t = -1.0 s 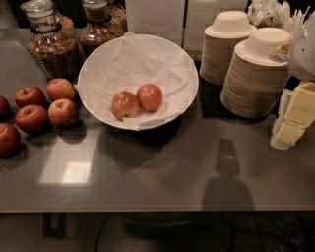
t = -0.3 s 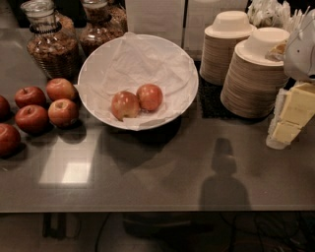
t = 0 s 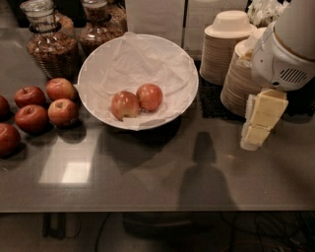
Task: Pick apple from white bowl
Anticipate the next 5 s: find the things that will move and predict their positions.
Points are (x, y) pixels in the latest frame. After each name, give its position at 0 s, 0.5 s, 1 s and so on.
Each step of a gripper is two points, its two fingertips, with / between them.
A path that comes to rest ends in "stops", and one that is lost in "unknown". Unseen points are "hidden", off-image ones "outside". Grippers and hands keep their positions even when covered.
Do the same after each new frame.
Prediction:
robot gripper with yellow fingers: (249, 147)/(238, 63) (231, 147)/(222, 67) (198, 128)/(189, 54) (174, 115)/(162, 40) (162, 111)/(151, 39) (156, 110)/(147, 42) (155, 111)/(146, 46) (154, 113)/(146, 50) (157, 115)/(147, 54) (158, 117)/(149, 57) (156, 116)/(149, 65)

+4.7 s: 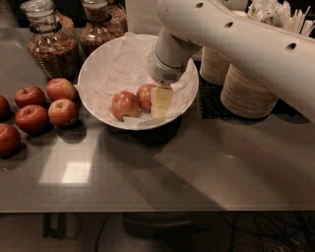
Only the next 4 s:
red apple: (150, 97) (149, 96) (149, 96) (149, 94) (149, 94) (151, 90) (160, 77) (172, 58) (184, 35)
robot gripper with yellow fingers: (158, 118)/(149, 59) (155, 115)/(148, 68) (153, 112)/(148, 77) (152, 109)/(147, 80) (152, 109)/(147, 80) (154, 105)/(151, 75) (164, 94)/(158, 62) (177, 77)/(169, 42) (188, 57)/(180, 17)

